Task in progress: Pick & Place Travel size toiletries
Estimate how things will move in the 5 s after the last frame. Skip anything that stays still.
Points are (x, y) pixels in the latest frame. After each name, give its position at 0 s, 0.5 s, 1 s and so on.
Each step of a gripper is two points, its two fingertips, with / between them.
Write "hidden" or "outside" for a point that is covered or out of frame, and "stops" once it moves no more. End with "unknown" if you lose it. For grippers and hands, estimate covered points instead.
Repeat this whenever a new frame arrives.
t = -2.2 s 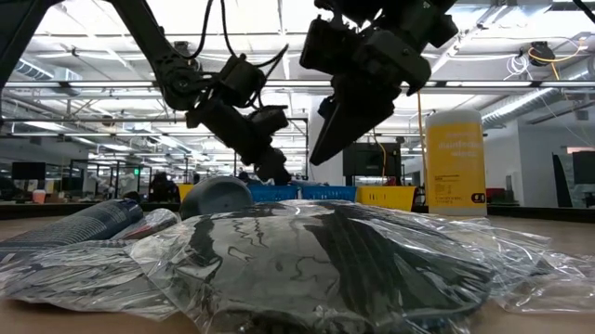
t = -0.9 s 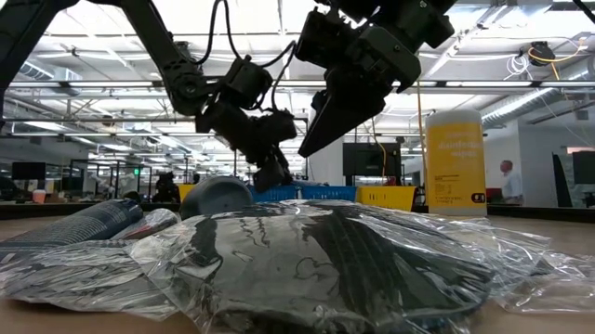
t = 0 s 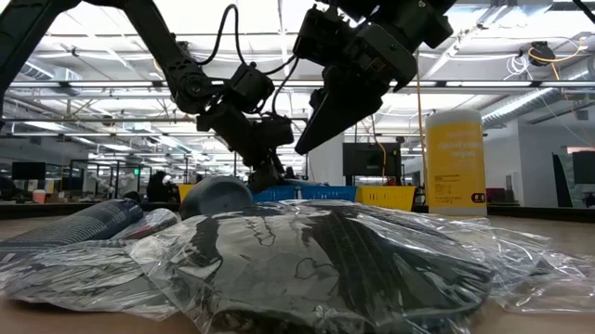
robot's left gripper: (285, 173)/(287, 185) (287, 173)/(289, 184) (289, 189)/(289, 192) (294, 191)/(294, 191) (292, 173)/(292, 173) (275, 142)/(275, 142) (282, 128)/(282, 128) (308, 97)/(308, 97) (318, 78)/(319, 78) (322, 73)/(322, 72) (322, 73)/(322, 72)
robot's right gripper: (301, 148)/(298, 152) (295, 142)/(291, 146) (295, 143)/(291, 146) (296, 144)/(293, 148) (302, 118)/(300, 122) (315, 134)/(318, 132) (335, 154)/(338, 153) (349, 172)/(352, 172) (344, 177)/(347, 177) stops

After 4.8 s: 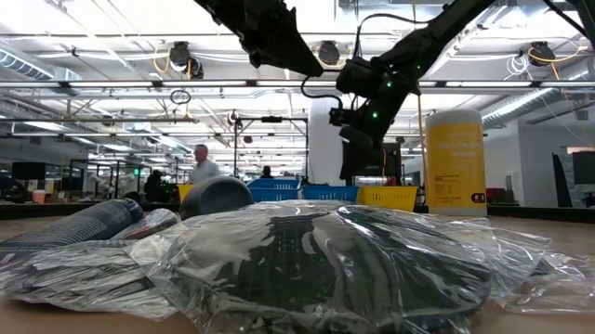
small pale tube: hidden hidden hidden hidden (303, 149) (296, 154) (285, 162) (274, 170) hidden hidden hidden
yellow plastic basket: (386, 200) (386, 200) (400, 201) (405, 201) stops
robot's left gripper: (322, 73)/(322, 72) (322, 73)/(322, 72) (322, 73)/(322, 72) (322, 73)/(322, 72) (324, 69)/(325, 69) (337, 48)/(337, 47) (339, 43)/(339, 42) (338, 45)/(338, 44) (338, 44)/(338, 43) (337, 40)/(337, 39) (321, 2)/(322, 0)
robot's right gripper: (342, 179)/(344, 179) (341, 188)/(346, 187) (347, 204)/(351, 202) (345, 201)/(345, 200) (324, 172)/(325, 172) (294, 148)/(295, 148) (275, 161)/(277, 161) (277, 175)/(280, 174) (276, 174)/(282, 173) (275, 164)/(279, 164) (307, 117)/(309, 122)

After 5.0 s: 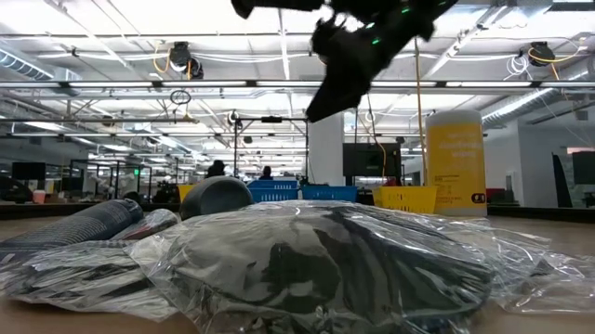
black oval brush in clear bag: (358, 238) (358, 238) (358, 238) (358, 238) (356, 236) (353, 235) (340, 230) hidden (306, 178) (332, 138) (359, 109)
black oval brush in clear bag: (390, 263) (390, 263) (390, 263) (390, 263) (390, 263) (390, 263) (390, 263) hidden (374, 254) stops
black oval brush in clear bag: (333, 269) (333, 269) (333, 269) (333, 269) (332, 268) (330, 267) (321, 266) (297, 255) (149, 301) (154, 302) (156, 302)
bottle with grey cap: (217, 205) (217, 205) (217, 205) (217, 205) (216, 206) (216, 207) (205, 210) hidden (188, 207) (194, 208) (196, 209)
robot's left gripper: (321, 2)/(322, 0) (301, 15)/(301, 13) (295, 11)/(295, 9) (296, 26)/(296, 24) (282, 78)/(282, 76) (290, 167)/(290, 166) (297, 203)/(298, 201) (297, 202)/(298, 201) (295, 205)/(296, 203) (305, 198)/(306, 197) (305, 197)/(306, 196)
robot's right gripper: (307, 117)/(309, 122) (395, 72)/(381, 87) (509, 124)/(470, 134) (514, 204)/(472, 195) (487, 231)/(449, 215) (452, 232)/(419, 215) (421, 225)/(395, 209) (390, 259)/(366, 237) (355, 231)/(349, 224) (365, 177)/(365, 177) (397, 136)/(396, 135)

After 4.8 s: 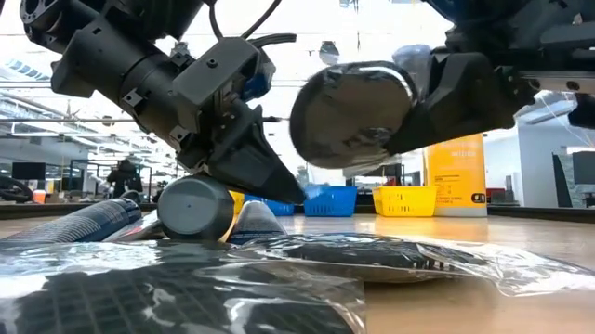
black oval brush in clear bag: (354, 116) (367, 99) (357, 131) (369, 136) (384, 144) (397, 152) (401, 154) hidden hidden hidden hidden
robot's left gripper: (305, 197)/(306, 196) (306, 197)/(307, 196) (310, 190)/(311, 189) (310, 190)/(311, 189) (314, 184)/(315, 183) (318, 178)/(319, 177) stops
robot's right gripper: (388, 150)/(388, 150) (393, 125)/(392, 125) (378, 146)/(378, 146) (383, 155)/(383, 155) (404, 153)/(405, 153) (419, 158)/(419, 157) (414, 160)/(414, 160) (412, 162)/(415, 160) (409, 162)/(412, 159) (386, 162)/(389, 161) (383, 144)/(381, 147)

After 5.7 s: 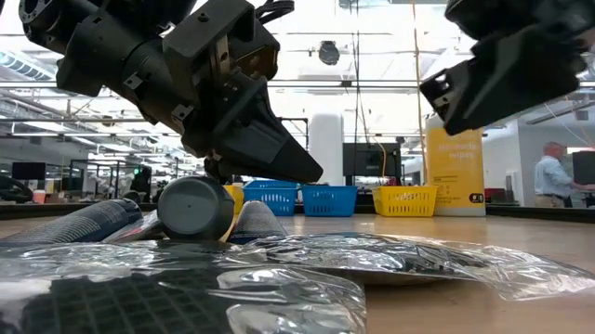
black oval brush in clear bag: (374, 259) (374, 259) (374, 259) (374, 259) (374, 259) (367, 257) (331, 249) (283, 228) (288, 221) (297, 244) (297, 244)
bottle with grey cap: (196, 209) (196, 209) (196, 209) (195, 209) (194, 209) (203, 209) (244, 212) hidden hidden (281, 208) (279, 208)
dark tube with white print: (73, 231) (73, 231) (73, 231) (73, 231) (73, 231) (68, 231) (45, 229) stops
white and red toothpaste tube: (138, 230) (138, 230) (138, 230) (138, 230) (138, 230) (133, 230) (107, 229) (113, 229) (116, 228) (124, 228) (124, 228)
navy blue tube: (257, 225) (257, 225) (257, 225) (257, 225) (257, 225) (264, 225) (299, 225) (330, 225) stops
robot's left gripper: (321, 174)/(322, 172) (322, 171)/(323, 169) (319, 171)/(319, 169) (310, 171)/(311, 168) (296, 171)/(297, 167) (290, 170)/(290, 165) (282, 246)/(282, 242) (313, 236)/(314, 233) (330, 203)/(330, 199) (334, 194)/(334, 190) (317, 184)/(318, 179)
robot's right gripper: (460, 126)/(445, 130) (516, 176)/(487, 176) (535, 248)/(500, 237) (514, 259)/(470, 239) (514, 258)/(468, 236) (501, 272)/(456, 248) (452, 276)/(416, 252) (393, 250)/(382, 241) (394, 215)/(394, 215) (417, 145)/(417, 145) (466, 234)/(460, 232)

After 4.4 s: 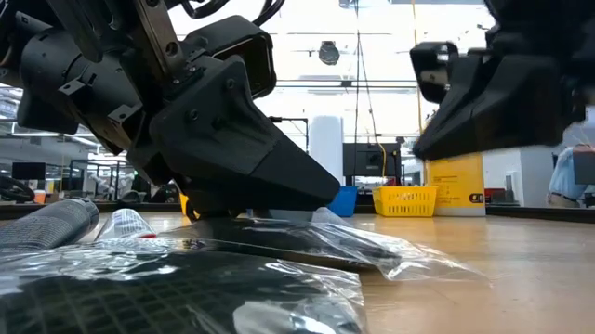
black oval brush in clear bag: (297, 244) (297, 244) (296, 243) (292, 240) (300, 240) (310, 218) (320, 196) (325, 192) (328, 185) (334, 169) (341, 151)
black oval brush in clear bag: (156, 302) (156, 302) (156, 302) (156, 302) (154, 301) (146, 301) (137, 300) (136, 300) stops
white and red toothpaste tube: (124, 228) (124, 228) (123, 228) (122, 228) (123, 228) (118, 228) (113, 228) stops
robot's left gripper: (332, 197)/(332, 192) (330, 185)/(331, 180) (240, 210)/(240, 207) (233, 217)/(232, 215) (244, 216)/(244, 214) (259, 267)/(260, 265) (263, 258)/(264, 256) (264, 257)/(265, 256) (274, 242)/(275, 241) (274, 185)/(274, 183) (269, 192)/(270, 190)
robot's right gripper: (415, 159)/(415, 159) (469, 224)/(468, 223) (462, 254)/(429, 237) (443, 239)/(409, 220) (451, 254)/(417, 234) (439, 246)/(407, 227) (414, 203)/(384, 188) (411, 163)/(389, 158) (408, 170)/(407, 169) (408, 114)/(408, 114) (388, 100)/(388, 100)

